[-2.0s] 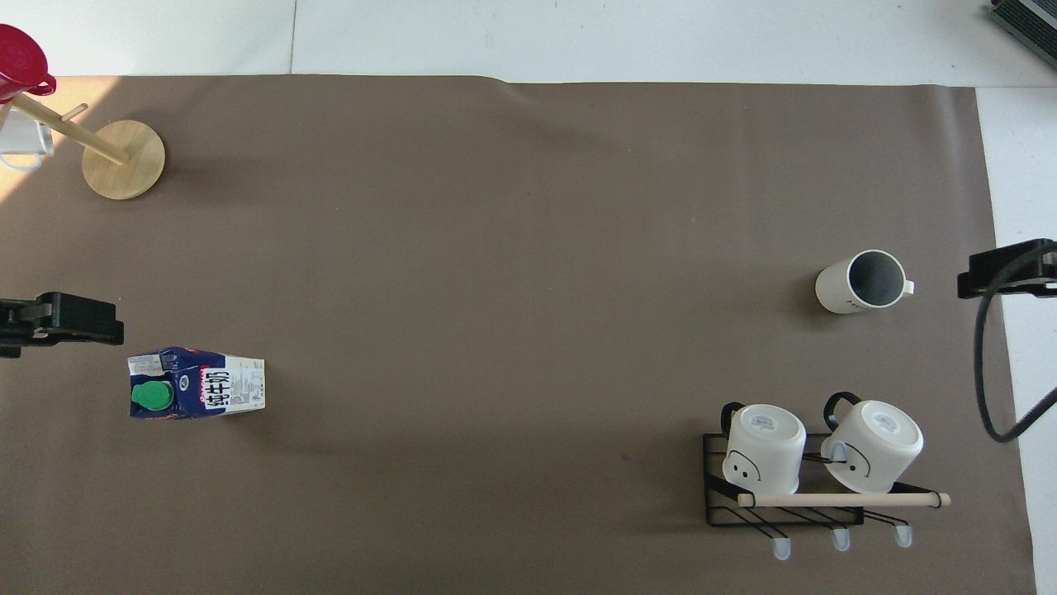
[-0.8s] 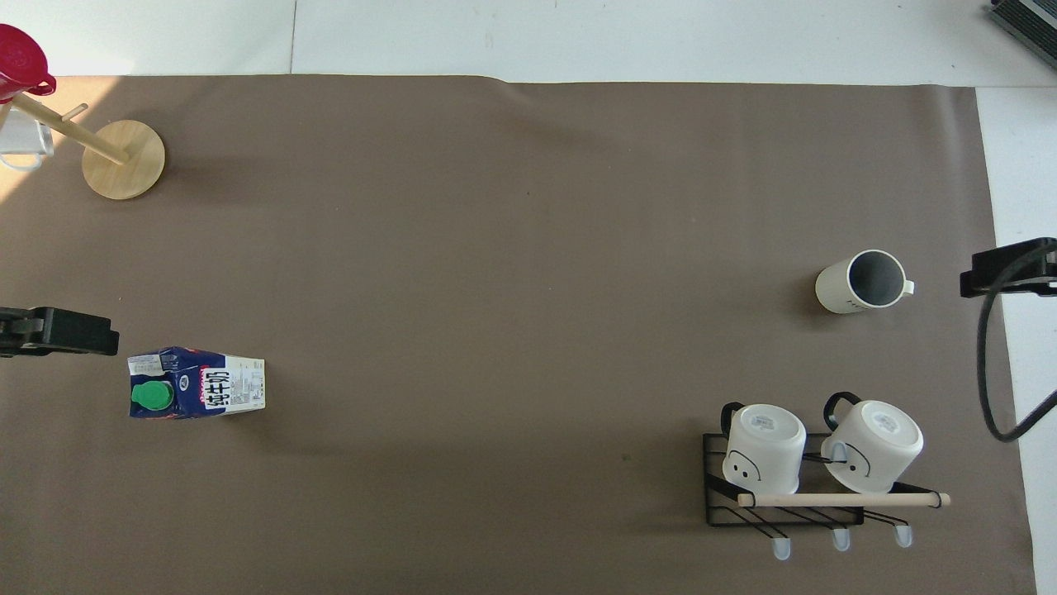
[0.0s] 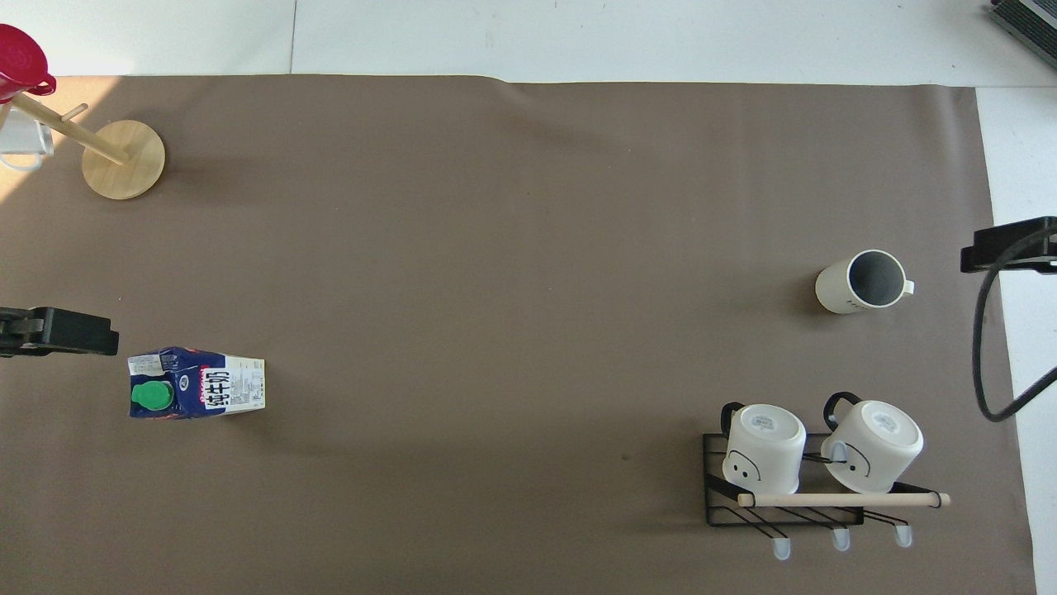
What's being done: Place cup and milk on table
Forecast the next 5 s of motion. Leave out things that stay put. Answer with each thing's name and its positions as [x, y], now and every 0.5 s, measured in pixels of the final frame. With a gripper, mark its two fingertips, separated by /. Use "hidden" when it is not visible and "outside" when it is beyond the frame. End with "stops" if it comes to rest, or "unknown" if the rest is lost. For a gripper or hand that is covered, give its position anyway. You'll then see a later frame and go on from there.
white cup with dark interior: [864, 283] [864, 283] [864, 283] [864, 283] [864, 283] [864, 283] [864, 283] [864, 283] [864, 282] [865, 270] [852, 262]
robot's left gripper: [106, 341]/[7, 344] [106, 342]/[7, 344] [95, 355]/outside [87, 385]/outside [129, 390]/[43, 389] [140, 390]/[56, 389] stops
robot's right gripper: outside/[970, 260] outside/[970, 256] [1051, 262]/[953, 252] [1006, 227]/[918, 222] [958, 235]/[882, 235] [902, 258]/[835, 259] [876, 268]/[814, 269] [851, 279]/[805, 279] [833, 279]/[823, 279] [841, 264]/[838, 264] [777, 254]/[774, 254]

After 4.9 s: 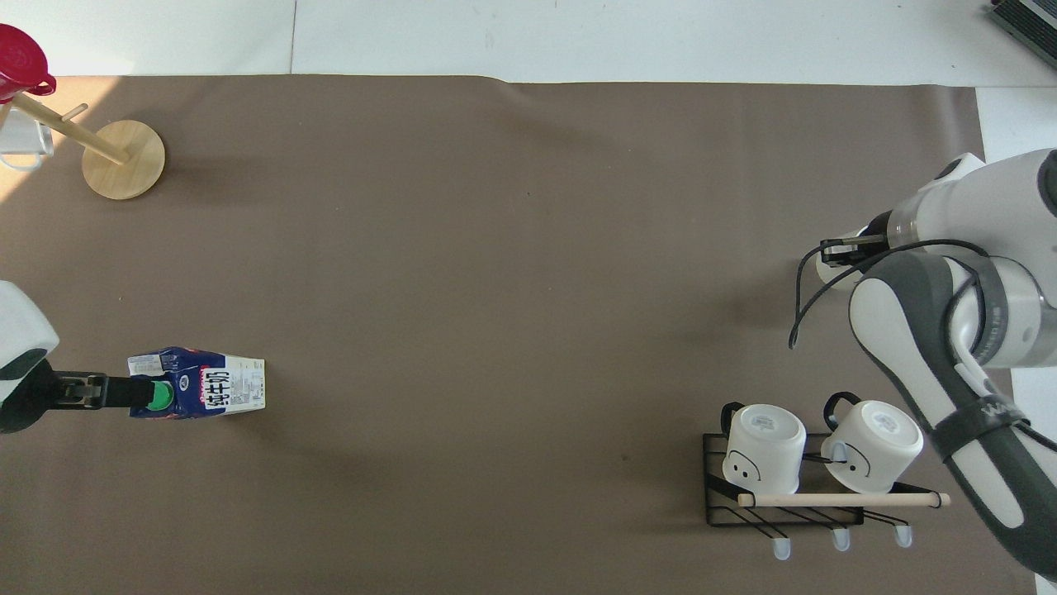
white cup with dark interior: [862, 261] [763, 266] hidden hidden hidden hidden hidden hidden [528, 355] stops
blue milk carton with green cap: [196, 383] [196, 383] [196, 383] [196, 383] [196, 383] [196, 383] [196, 383] [196, 383] [195, 382] [199, 374] [244, 357]
robot's left gripper: [142, 389]/[59, 388] [142, 386]/[59, 384] [151, 385]/[70, 383] [178, 387]/[100, 383] [185, 380]/[109, 376] [194, 378]/[121, 374] [196, 379]/[124, 375] [190, 379]/[139, 376] [187, 379]/[143, 377] [192, 360]/[151, 360] [290, 333]/[247, 337]
robot's right gripper: [785, 252]/[782, 253] [680, 274]/[677, 274] [585, 295]/[582, 295] [522, 334]/[519, 334] [499, 351]/[496, 351] [500, 350]/[497, 349] [509, 353]/[495, 351] [535, 337]/[472, 326] [652, 282]/[585, 254] [723, 253]/[654, 225] [834, 262]/[756, 237]

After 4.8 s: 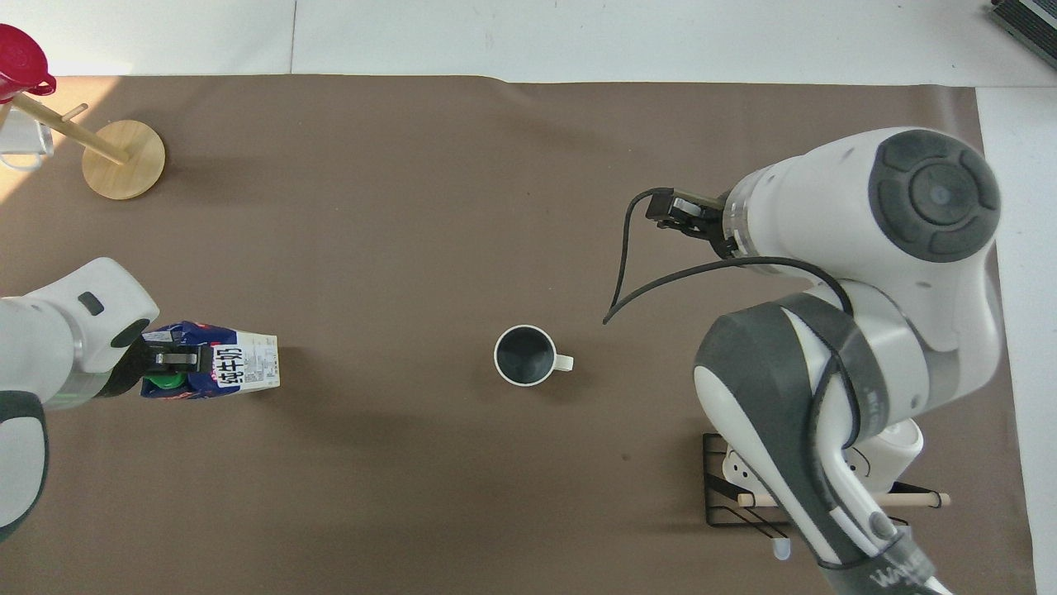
blue milk carton with green cap: [210, 360] [299, 351] [377, 347] [420, 346] [431, 347] stops
robot's left gripper: [251, 339]/[209, 341] [347, 343]/[305, 347] [410, 336]/[370, 341] [436, 332]/[398, 338] [441, 339]/[402, 343] [443, 344]/[404, 348] [445, 345]/[401, 349] [456, 342]/[386, 348] [387, 331]/[303, 338] [222, 313]/[130, 313] [171, 321]/[75, 322]
robot's right gripper: [805, 250]/[731, 224] [884, 270]/[801, 249] [927, 282]/[840, 263] [971, 311]/[880, 292] [980, 312]/[888, 291] stops

